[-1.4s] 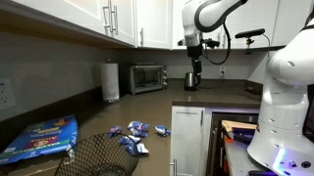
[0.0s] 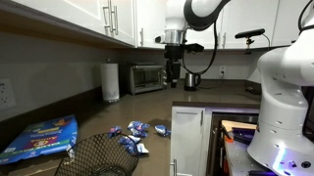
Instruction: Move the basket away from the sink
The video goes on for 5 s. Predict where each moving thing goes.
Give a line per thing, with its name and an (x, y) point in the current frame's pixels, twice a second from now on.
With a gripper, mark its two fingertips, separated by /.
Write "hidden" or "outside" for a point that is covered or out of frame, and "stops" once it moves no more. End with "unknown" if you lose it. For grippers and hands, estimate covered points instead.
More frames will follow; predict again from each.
black wire basket: (98, 165) (98, 165) (98, 165) (98, 165) (98, 165) (99, 164) (111, 152) (123, 139) (130, 105) (135, 85) (137, 86)
black robot gripper: (174, 88)/(169, 83) (159, 93)/(158, 87) (144, 98)/(146, 91) (139, 120)/(141, 107) (119, 139)/(126, 123) (114, 150)/(121, 134) (120, 135)/(124, 125) (126, 119)/(127, 116) (137, 90)/(138, 88) (144, 75)/(145, 74) (147, 79)/(148, 78)

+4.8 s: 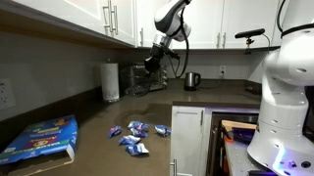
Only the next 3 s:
black wire basket: (137, 82) (137, 91) (139, 99) (139, 104) stops
black robot gripper: (147, 76)/(148, 75) (148, 83)/(149, 82) (149, 91)/(150, 90) (150, 97)/(151, 96) (149, 99)/(153, 99) (149, 97)/(156, 96) (149, 93)/(157, 90)

